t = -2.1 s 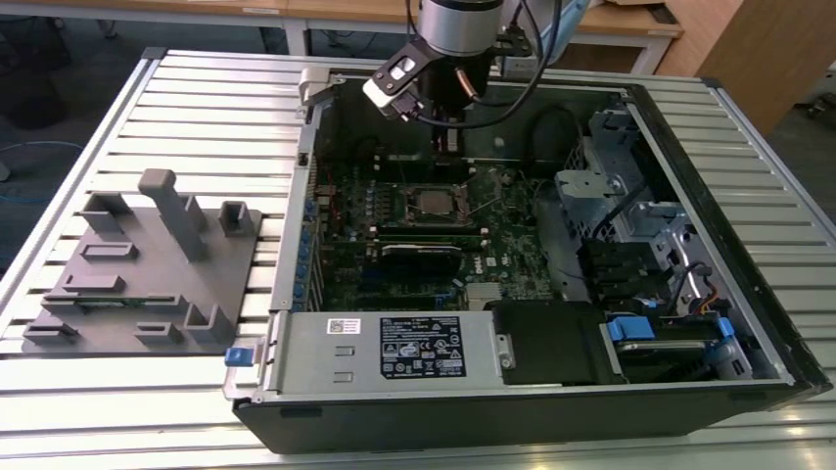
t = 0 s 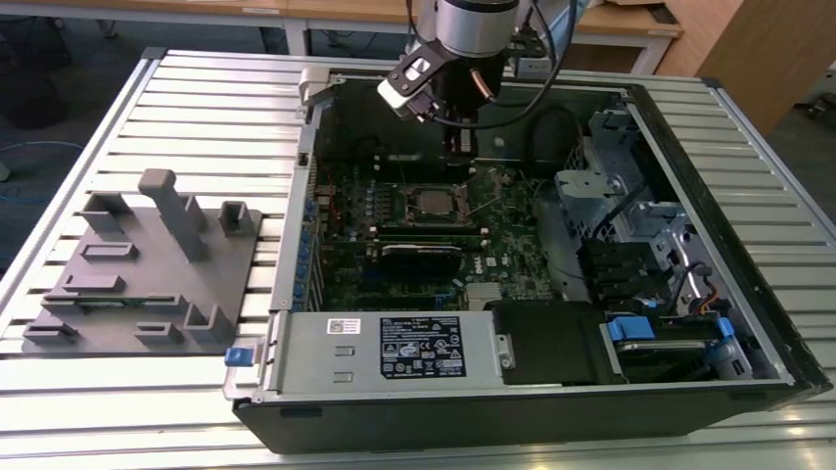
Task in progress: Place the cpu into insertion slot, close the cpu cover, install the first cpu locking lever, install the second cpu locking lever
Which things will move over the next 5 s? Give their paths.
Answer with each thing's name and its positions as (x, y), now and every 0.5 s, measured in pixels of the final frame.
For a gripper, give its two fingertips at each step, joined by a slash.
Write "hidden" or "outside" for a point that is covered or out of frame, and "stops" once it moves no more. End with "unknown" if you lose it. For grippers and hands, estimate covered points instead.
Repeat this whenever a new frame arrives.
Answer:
gripper: (451, 183)/(451, 183) (452, 183)/(452, 183) (453, 183)/(453, 183) (457, 183)/(457, 183) (462, 183)/(462, 183) (467, 183)/(467, 183) (472, 183)/(472, 183) (476, 183)/(476, 183) (480, 183)/(480, 183) stops

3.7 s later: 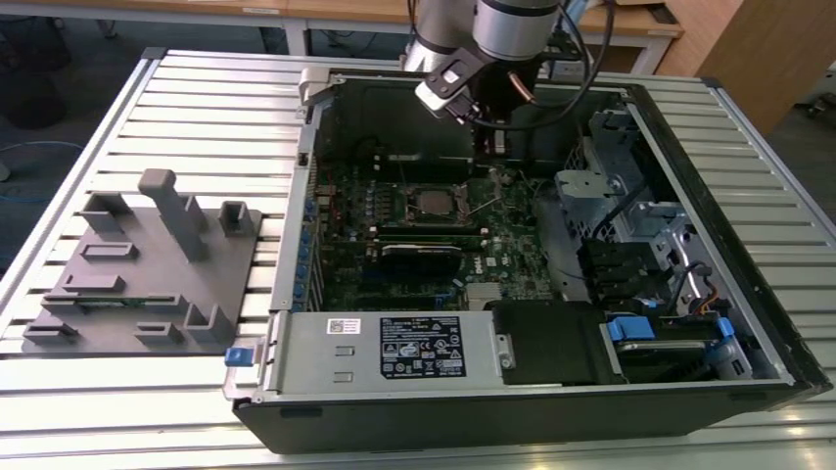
gripper: (478, 183)/(478, 183) (481, 183)/(481, 183) (484, 183)/(484, 183) (486, 183)/(486, 183) (488, 184)/(488, 183) (489, 184)/(489, 183) (491, 184)/(491, 183) (493, 184)/(492, 183) stops

